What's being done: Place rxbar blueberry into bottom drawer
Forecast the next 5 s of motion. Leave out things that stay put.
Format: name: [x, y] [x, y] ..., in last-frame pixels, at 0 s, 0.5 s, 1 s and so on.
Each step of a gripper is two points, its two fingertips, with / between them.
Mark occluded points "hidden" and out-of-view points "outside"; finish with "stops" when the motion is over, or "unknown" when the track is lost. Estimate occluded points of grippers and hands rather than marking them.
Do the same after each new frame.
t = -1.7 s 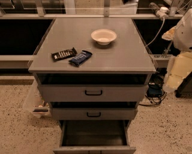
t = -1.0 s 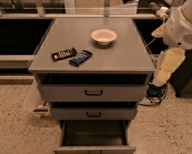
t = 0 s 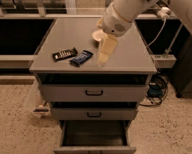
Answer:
robot gripper with yellow fingers: [100, 65]/[97, 25] [94, 67]/[93, 31] [87, 70]/[90, 37] [82, 72]/[86, 42] [78, 72]/[83, 46] [81, 71]/[89, 45] [83, 70]/[91, 44] [81, 71]/[91, 46] [78, 73]/[88, 49] [78, 73]/[87, 50] [78, 72]/[86, 51]

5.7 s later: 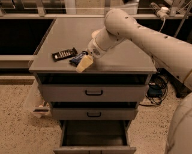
blue rxbar blueberry bar: [80, 59] [78, 59] [73, 61] [74, 62] [75, 62] [101, 62] [120, 66] [125, 79] [122, 91] [121, 96] [120, 101]
robot gripper with yellow fingers: [78, 71]/[85, 51] [79, 68]/[85, 53] [82, 60]/[82, 57] [83, 60]/[83, 56] [85, 58]/[85, 55] [107, 54]/[107, 52] [126, 57]/[125, 54] [131, 71]/[131, 68] [129, 85]/[129, 83] [128, 90]/[128, 88] [127, 95]/[127, 93]

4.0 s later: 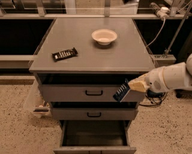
blue rxbar blueberry bar: [122, 91] [121, 96] [120, 101] [120, 109] [120, 122] [120, 127] [119, 129] [119, 131] [116, 134] [114, 137] [113, 140]
robot gripper with yellow fingers: [129, 85]/[129, 83] [128, 90]/[128, 88] [127, 95]/[127, 93] [127, 105]/[127, 103] [126, 120]/[126, 117] [125, 126]/[126, 123] [125, 128]/[125, 126] [124, 130]/[124, 127] [121, 132]/[121, 130] [117, 136]/[118, 134] [116, 139]/[117, 136]

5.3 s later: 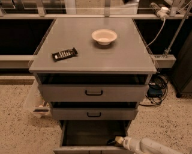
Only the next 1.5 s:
robot gripper with yellow fingers: [116, 140]/[116, 137] [113, 138]/[116, 137] [110, 137]/[116, 137] [108, 137]/[116, 137]

